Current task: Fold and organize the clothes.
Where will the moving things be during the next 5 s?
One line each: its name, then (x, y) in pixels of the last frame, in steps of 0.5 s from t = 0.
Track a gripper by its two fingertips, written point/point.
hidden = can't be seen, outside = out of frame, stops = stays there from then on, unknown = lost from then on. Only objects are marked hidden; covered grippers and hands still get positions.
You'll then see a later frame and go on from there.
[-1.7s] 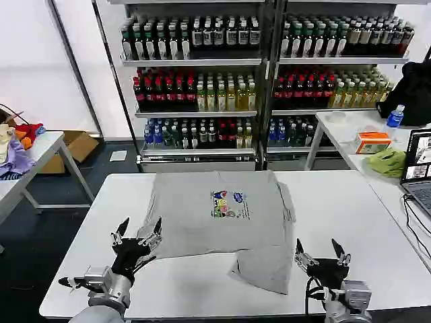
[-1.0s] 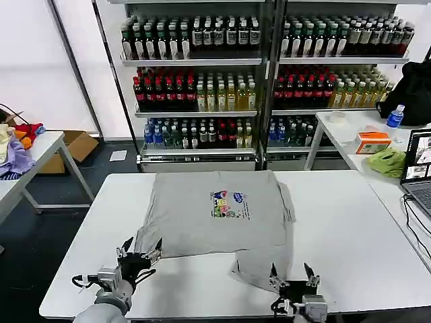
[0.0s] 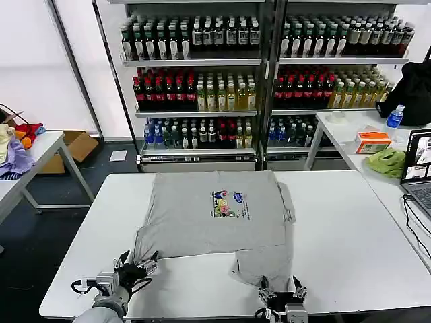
gray printed polo shirt: (223, 217) (223, 217) (222, 215) (221, 210) (220, 205) (219, 199) stops
robot's left gripper: (146, 251)/(147, 251) (150, 255)/(150, 255) (152, 251)/(152, 251) (152, 229)/(152, 229) (158, 205)/(158, 205) (152, 193)/(173, 192) (153, 193)/(172, 192) (146, 196)/(167, 195) (148, 204)/(169, 204) (145, 208)/(166, 207) (146, 211)/(165, 211)
robot's right gripper: (277, 277)/(277, 277) (278, 280)/(278, 280) (281, 266)/(281, 266) (287, 229)/(287, 229) (281, 204)/(281, 204) (261, 188)/(283, 185) (255, 179)/(276, 177) (258, 170)/(280, 170) (273, 188)/(295, 187) (275, 203)/(297, 203) (278, 210)/(300, 211)

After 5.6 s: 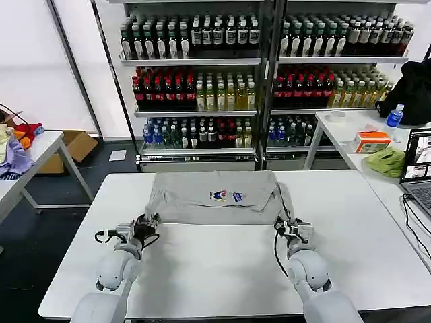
gray printed polo shirt: (218, 197) (220, 198) (221, 202) (223, 216) (227, 237) (231, 250) stops
robot's left gripper: (152, 216)/(153, 216) (155, 220)/(155, 220) (154, 218)/(154, 218) (154, 233)/(154, 233) (152, 263)/(152, 263) (138, 283)/(164, 286) (138, 274)/(165, 276) (138, 257)/(164, 259) (138, 244)/(163, 245) (146, 221)/(169, 222) (150, 202)/(170, 204)
robot's right gripper: (286, 218)/(286, 218) (289, 220)/(289, 220) (295, 210)/(295, 210) (302, 240)/(302, 240) (312, 274)/(312, 274) (306, 287)/(335, 286) (300, 271)/(328, 269) (294, 247)/(320, 247) (286, 222)/(309, 222) (279, 190)/(301, 192) (266, 177)/(286, 179)

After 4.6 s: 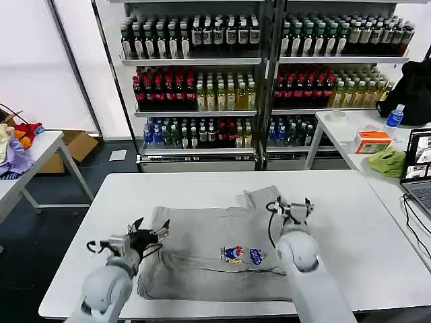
robot's left gripper: (148, 215)/(170, 217) (148, 202)/(168, 204) (150, 204)/(170, 205) (152, 206)/(171, 207) (153, 207)/(172, 208) (152, 209)/(171, 211) (164, 212)/(164, 212) (168, 210)/(168, 210) (164, 202)/(164, 202) (161, 201)/(161, 201) (160, 214)/(160, 214)
robot's right gripper: (276, 185)/(298, 187) (263, 179)/(283, 181) (262, 185)/(281, 186) (260, 186)/(279, 187) (258, 187)/(277, 188) (262, 193)/(281, 194) (269, 199)/(269, 199) (268, 201)/(268, 201) (270, 191)/(270, 191) (281, 183)/(281, 183) (286, 197)/(286, 197)

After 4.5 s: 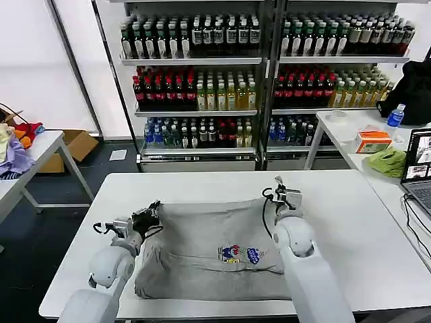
gray printed polo shirt: (228, 251) (229, 257) (231, 263) (232, 267) (232, 268) (232, 268) (232, 268) (232, 268) (232, 268) (202, 263) (124, 252)
robot's left gripper: (161, 201)/(161, 201) (160, 214)/(160, 214) (160, 231)/(160, 231) (159, 241)/(159, 241) (150, 243)/(172, 247) (150, 241)/(173, 244) (146, 244)/(169, 246) (159, 251)/(160, 251) (158, 253)/(159, 253) (125, 239)/(125, 239) (40, 217)/(40, 217)
robot's right gripper: (281, 183)/(281, 183) (286, 197)/(286, 197) (289, 214)/(289, 214) (293, 237)/(293, 237) (279, 251)/(304, 252) (286, 255)/(312, 256) (299, 239)/(327, 241) (302, 228)/(332, 231) (307, 220)/(338, 223) (306, 214)/(336, 218) (304, 213)/(334, 217)

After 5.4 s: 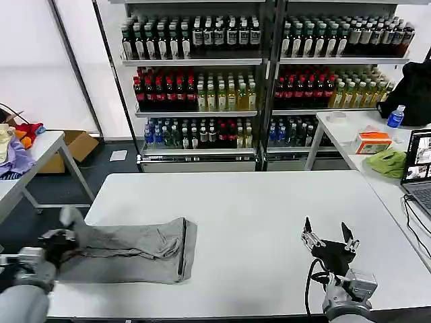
gray printed polo shirt: (126, 252) (144, 253) (151, 251) (152, 251) (152, 251) (152, 251) (152, 251) (152, 251) (126, 248) (93, 239) (108, 232)
robot's left gripper: (80, 219)/(80, 219) (157, 229)/(157, 229) (173, 225)/(195, 230) (188, 223)/(209, 224) (146, 210)/(165, 204) (117, 226)/(140, 223) (115, 240)/(138, 238) (132, 245)/(132, 244) (117, 242)/(117, 242) (36, 217)/(36, 217) (122, 218)/(122, 218)
robot's right gripper: (310, 216)/(341, 220) (321, 222)/(353, 229) (324, 228)/(356, 234) (319, 228)/(350, 234) (308, 224)/(338, 228) (308, 224)/(338, 228) (310, 224)/(340, 228) (310, 222)/(341, 226) (309, 220)/(340, 224) (305, 219)/(335, 223) (309, 226)/(339, 231)

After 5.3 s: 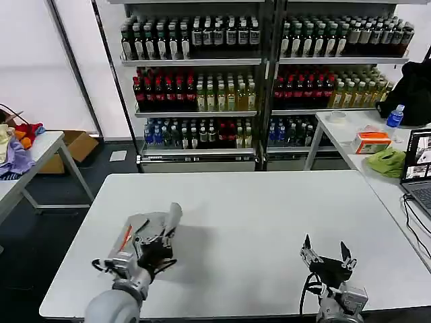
gray printed polo shirt: (143, 242) (166, 246) (174, 247) (174, 247) (174, 247) (175, 247) (193, 244) (223, 240) (244, 237) (259, 234) (259, 234)
robot's left gripper: (172, 225)/(175, 226) (193, 223)/(216, 226) (168, 214)/(191, 214) (128, 211)/(153, 210) (120, 217)/(146, 216) (121, 222)/(147, 220) (122, 225)/(147, 222) (123, 222)/(148, 220) (124, 224)/(150, 222) (129, 228)/(154, 227) (126, 222)/(152, 219)
robot's right gripper: (308, 232)/(338, 238) (302, 233)/(331, 238) (267, 232)/(292, 237) (225, 235)/(248, 236) (205, 247)/(226, 245) (213, 248)/(213, 248) (217, 246)/(217, 246) (251, 233)/(251, 233) (280, 226)/(296, 224) (291, 217)/(316, 214) (307, 207)/(334, 204)

